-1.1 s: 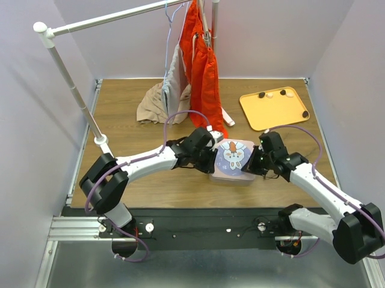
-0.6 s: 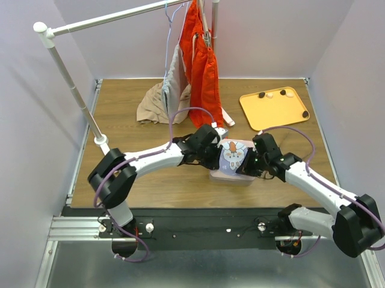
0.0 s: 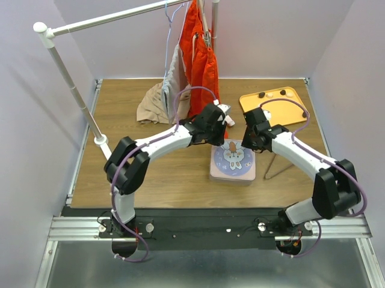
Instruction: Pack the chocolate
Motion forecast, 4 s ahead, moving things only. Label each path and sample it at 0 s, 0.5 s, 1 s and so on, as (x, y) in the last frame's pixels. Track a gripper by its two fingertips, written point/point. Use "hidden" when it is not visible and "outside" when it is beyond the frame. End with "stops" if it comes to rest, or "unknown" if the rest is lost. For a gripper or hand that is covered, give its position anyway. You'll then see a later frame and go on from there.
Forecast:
robot's left gripper: (221, 142)/(224, 143) (216, 141)/(219, 142) (183, 115)/(188, 116) (143, 105)/(154, 104) (124, 104)/(135, 101) (116, 107)/(137, 100) (116, 107)/(136, 100) (111, 109)/(131, 100) (112, 109)/(132, 100)
robot's right gripper: (244, 145)/(247, 145) (248, 132)/(258, 136) (283, 121)/(300, 133) (283, 122)/(299, 136) (288, 122)/(304, 137) (293, 123)/(308, 138) (294, 124)/(310, 139) stops

